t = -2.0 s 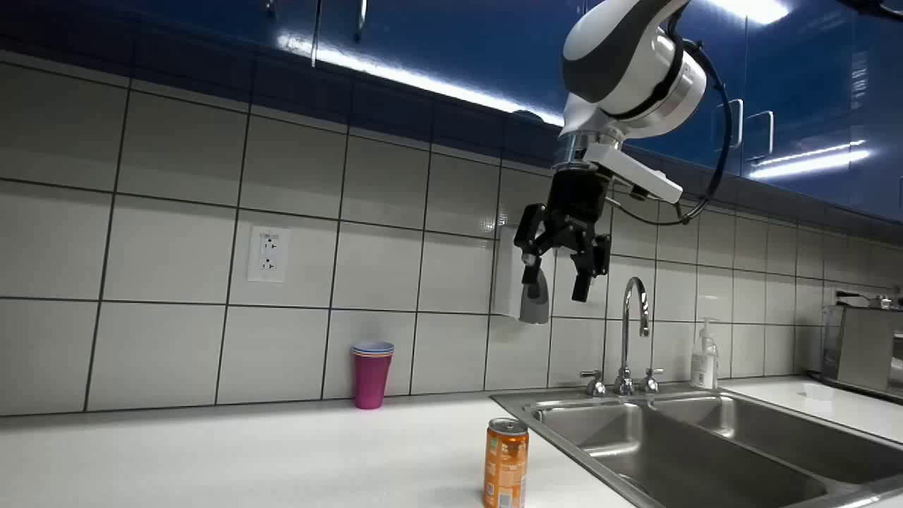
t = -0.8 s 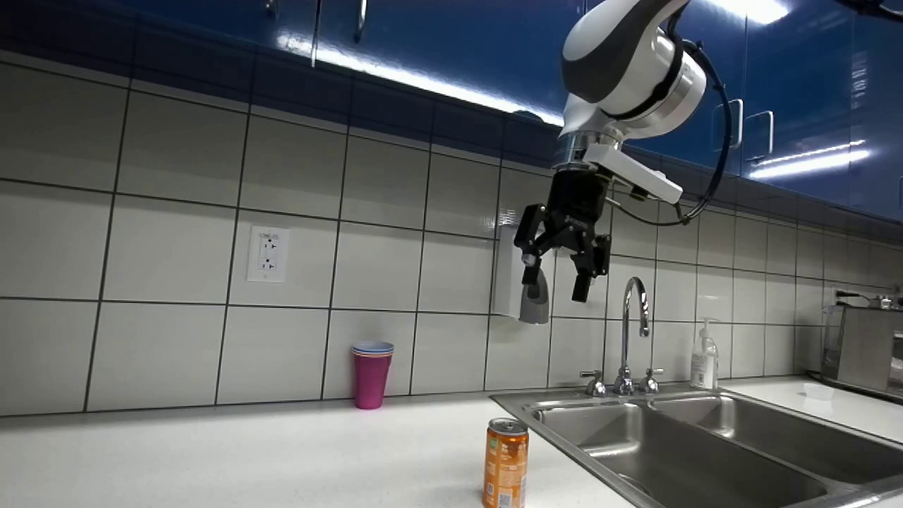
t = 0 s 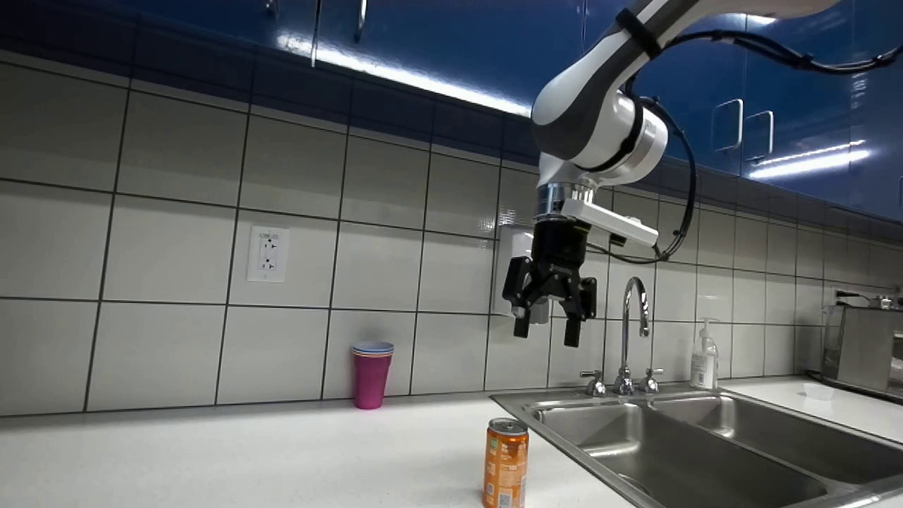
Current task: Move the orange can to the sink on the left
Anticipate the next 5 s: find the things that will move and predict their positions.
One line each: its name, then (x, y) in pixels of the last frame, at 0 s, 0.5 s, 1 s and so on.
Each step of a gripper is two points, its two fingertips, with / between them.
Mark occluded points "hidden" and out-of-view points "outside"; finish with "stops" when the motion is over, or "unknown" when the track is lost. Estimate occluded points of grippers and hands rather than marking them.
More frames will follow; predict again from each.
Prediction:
gripper: (568, 345)/(524, 337) (546, 362)/(505, 361) (533, 382)/(491, 384) (532, 398)/(492, 404) (534, 410)/(494, 418) (533, 425)/(493, 437) (530, 441)/(491, 457) (529, 444)/(491, 461) (529, 443)/(491, 461) (529, 444)/(491, 461) (524, 453)/(499, 465)

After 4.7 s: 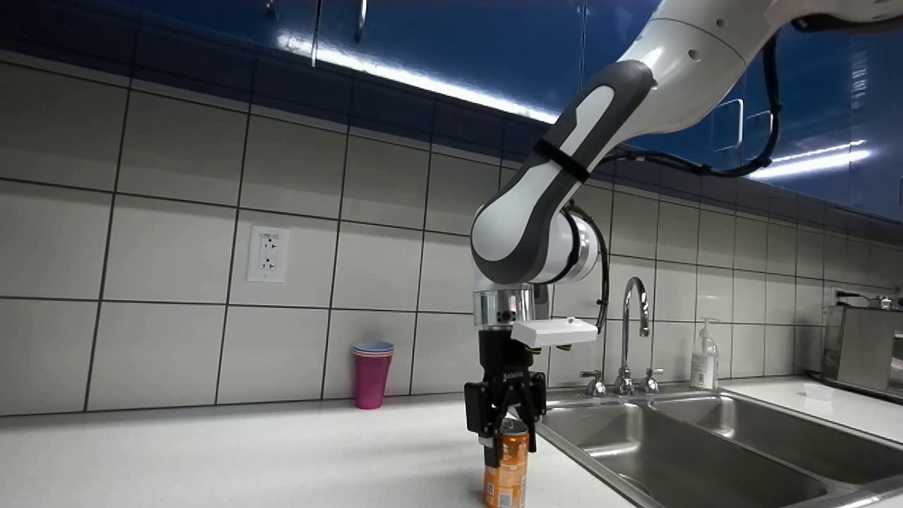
orange can: (506, 464) (506, 464) (506, 458) (526, 433) (556, 414) (589, 413) (624, 413) (659, 416) (677, 424) (681, 433) (677, 452)
gripper: (527, 448)/(494, 463) (523, 452)/(499, 466) (523, 445)/(499, 458) (540, 417)/(515, 427) (575, 404)/(549, 409) (606, 404)/(580, 408) (643, 405)/(615, 407) (680, 408)/(650, 409) (699, 418)/(667, 419) (701, 426)/(670, 426) (696, 444)/(666, 446)

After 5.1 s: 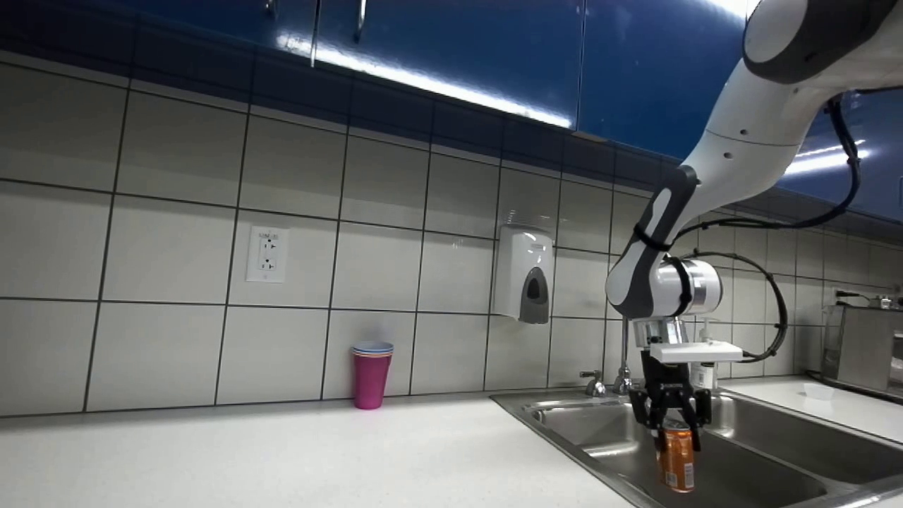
orange can: (676, 457) (656, 475) (639, 492) (636, 494) (641, 495) (646, 496) stops
gripper: (694, 450)/(664, 452) (677, 470)/(648, 473) (654, 488)/(626, 490) (653, 488)/(625, 490) (659, 489)/(631, 491) (664, 491)/(636, 492) (665, 494)/(636, 496) (671, 488)/(629, 491) (670, 475)/(628, 477) (666, 442)/(624, 444) (640, 413)/(599, 417)

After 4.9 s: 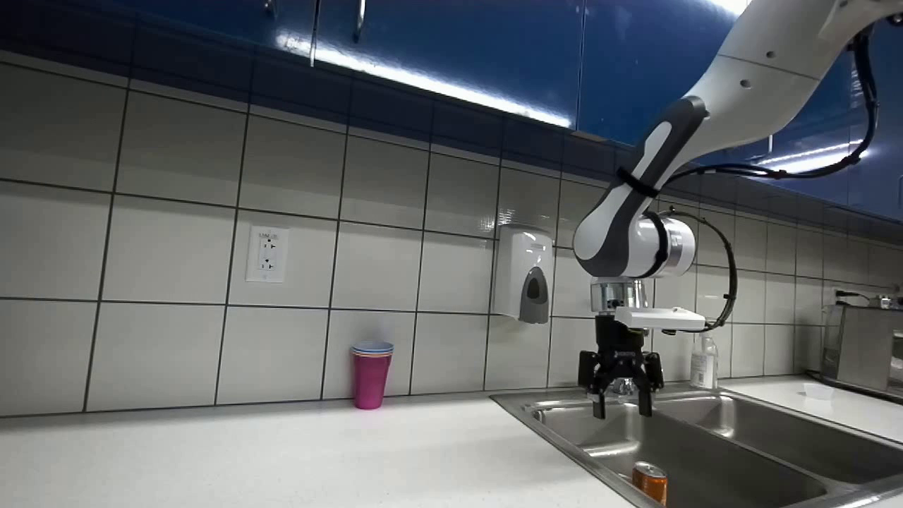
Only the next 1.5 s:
gripper: (644, 416)/(603, 419) (624, 403)/(585, 408) (625, 395)/(586, 400) (626, 395)/(587, 401)

